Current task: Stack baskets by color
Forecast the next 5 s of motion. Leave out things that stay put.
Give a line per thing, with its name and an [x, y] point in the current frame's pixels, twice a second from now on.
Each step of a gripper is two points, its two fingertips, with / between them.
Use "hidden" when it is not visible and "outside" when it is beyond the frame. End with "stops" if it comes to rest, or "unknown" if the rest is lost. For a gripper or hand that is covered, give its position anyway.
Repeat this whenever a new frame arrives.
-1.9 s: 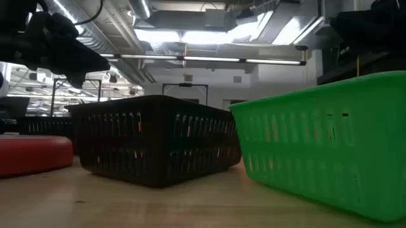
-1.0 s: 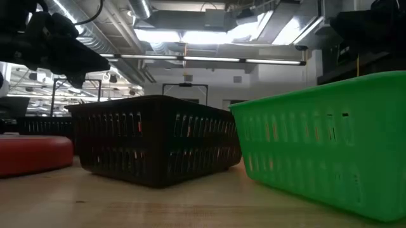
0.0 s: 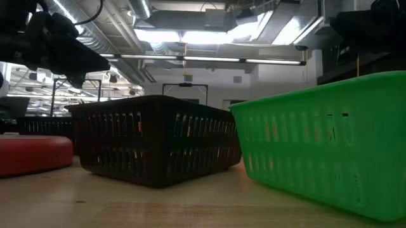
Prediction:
robot's right gripper: [334, 22]/[328, 27] [335, 20]/[328, 26] outside [352, 11]/[345, 22] [397, 31]/[386, 43] outside outside outside outside/[405, 105] outside outside

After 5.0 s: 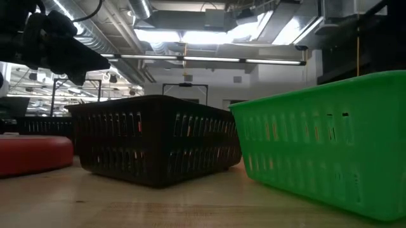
green slotted plastic basket: hidden hidden [398, 87] [280, 34] [265, 69] [264, 97] [264, 108] hidden hidden hidden hidden
robot's right gripper: outside outside outside [270, 39]/[270, 39] [258, 75]/[258, 75] [257, 105]/[257, 105] [260, 113]/[259, 112] [260, 113]/[259, 112] [255, 110]/[254, 107] [251, 122]/[251, 119] [261, 108]/[259, 108]

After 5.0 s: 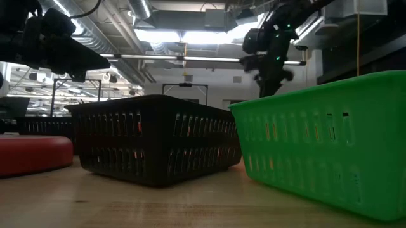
robot's right gripper: [261, 108]/[259, 108] [265, 135]/[263, 134] [262, 134]/[261, 133] [259, 128]/[257, 128] [251, 114]/[248, 116] [243, 107]/[238, 108] [269, 121]/[269, 120] [286, 129]/[288, 128] [281, 129]/[283, 127] [246, 108]/[248, 109] [304, 137]/[304, 138]

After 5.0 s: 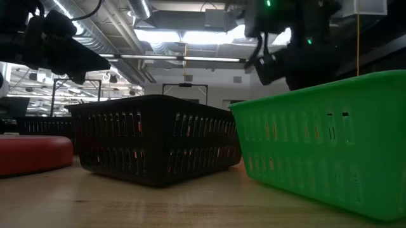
robot's right gripper: [304, 137]/[304, 138] [279, 136]/[280, 134] [247, 124]/[249, 123] [240, 132]/[242, 132] [213, 115]/[215, 115] [239, 131]/[241, 131] [216, 136]/[219, 136] [221, 125]/[222, 126] [230, 97]/[230, 98] [247, 104]/[246, 104] [249, 115]/[243, 113]

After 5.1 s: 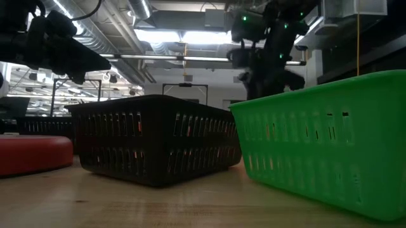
orange plastic basket: hidden hidden hidden [213, 77] [212, 98] [213, 109] [214, 112] hidden hidden hidden hidden
robot's right gripper: [250, 122]/[244, 119] [245, 144]/[241, 139] [234, 104]/[234, 104] [208, 72]/[208, 72] [207, 98]/[207, 98] [210, 112]/[210, 112] [211, 113]/[212, 112] [212, 113]/[214, 112] [191, 104]/[190, 104] [156, 109]/[157, 107] [148, 123]/[151, 121]

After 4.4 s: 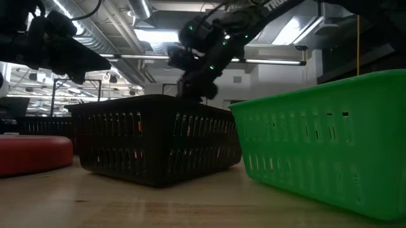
robot's right gripper: [165, 114]/[164, 113] [148, 119]/[151, 118] [165, 136]/[168, 133] [205, 152]/[205, 149] [224, 124]/[222, 122] [207, 122]/[206, 121] [213, 149]/[212, 147] [209, 105]/[209, 105] [222, 116]/[222, 116] [217, 121]/[217, 121] [217, 122]/[217, 120]

